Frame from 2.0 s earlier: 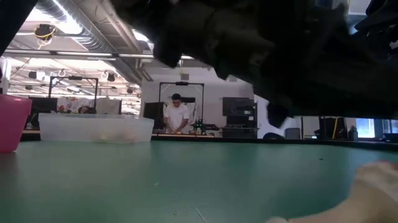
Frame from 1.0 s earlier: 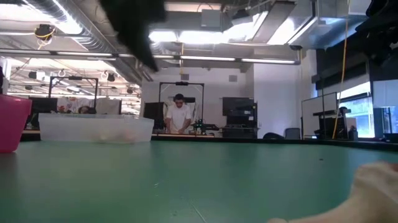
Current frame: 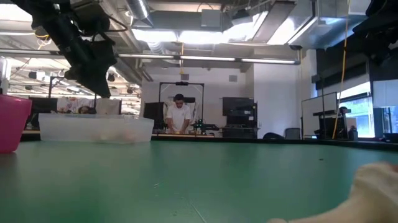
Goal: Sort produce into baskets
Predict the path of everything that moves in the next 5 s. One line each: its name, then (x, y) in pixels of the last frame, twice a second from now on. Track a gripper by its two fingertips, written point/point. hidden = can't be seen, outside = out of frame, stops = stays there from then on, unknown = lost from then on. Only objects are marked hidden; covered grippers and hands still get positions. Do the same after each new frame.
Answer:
brown and beige mushroom: (364, 203) (364, 203) (364, 203) (364, 203) (364, 203) (364, 203) (364, 203) (258, 206) (103, 207) (104, 206) (96, 209)
robot's left gripper: (105, 98)/(109, 97) (115, 94)/(123, 89) (149, 43)/(145, 23) (167, 32)/outside (227, 71)/(205, 23) (274, 91)/(252, 23) (342, 143)/(354, 72) outside (340, 138)/(332, 48) (106, 134)/outside outside

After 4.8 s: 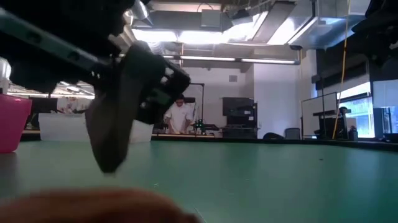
brown and beige mushroom: (96, 209) (96, 209) (96, 209) (96, 209) (96, 209) (105, 209) (107, 209) (109, 209) (110, 209) (111, 208) (129, 207)
robot's left gripper: (106, 172)/outside (105, 211)/outside outside outside outside outside (214, 162)/(171, 150) (202, 194)/(94, 178) (190, 216)/outside outside outside

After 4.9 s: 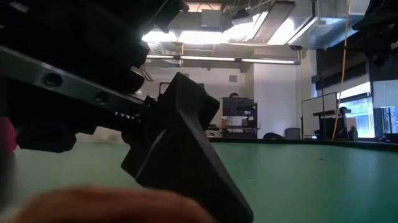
brown and beige mushroom: (112, 208) (199, 202) (190, 204) (190, 204) (190, 204) (190, 204) (206, 202) (222, 197) (219, 121) (173, 64) hidden
robot's left gripper: outside outside (194, 158)/(157, 150) (207, 156)/(113, 148) (220, 187)/outside outside outside outside (224, 161)/(203, 158) (160, 66)/(153, 63) (140, 71)/(141, 71)

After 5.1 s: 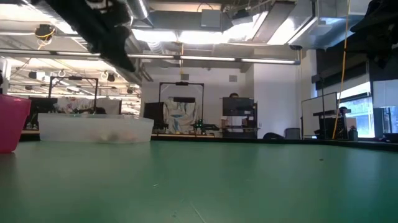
robot's left gripper: (134, 71)/(135, 71) (110, 96)/(116, 97) (131, 87)/(136, 84) (172, 29)/(169, 11) (244, 26)/outside (325, 17)/outside outside outside outside outside outside

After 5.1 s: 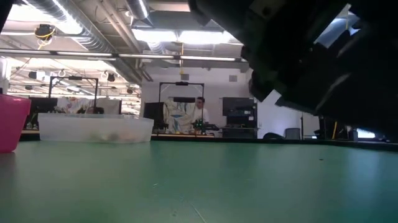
small orange produce piece: hidden hidden (392, 174) (386, 154) hidden hidden hidden (122, 134) stops
robot's left gripper: outside outside outside outside (288, 76)/(295, 72) (166, 43)/(169, 43) (117, 71)/(121, 71) (113, 100)/(121, 100) (108, 103)/(122, 100) (118, 101)/(129, 97) (162, 40)/(163, 15)
robot's right gripper: (357, 29)/(350, 50) (357, 29)/(350, 49) (360, 34)/(353, 56) (362, 30)/(354, 53) (362, 30)/(354, 53) (362, 30)/(354, 53) (360, 31)/(351, 53) (359, 32)/(351, 53) (359, 33)/(351, 53) (361, 35)/(353, 55) (361, 36)/(352, 57)

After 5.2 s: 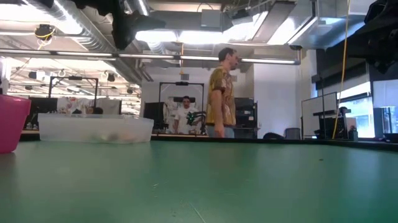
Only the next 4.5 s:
robot's left gripper: (166, 26)/outside (187, 26)/outside outside outside outside outside outside outside outside outside
robot's right gripper: (360, 36)/(352, 56) (359, 36)/(351, 56) (358, 35)/(351, 55) (358, 35)/(351, 55) (351, 31)/(345, 51) (349, 7)/(340, 28) (349, 10)/(340, 32) stops

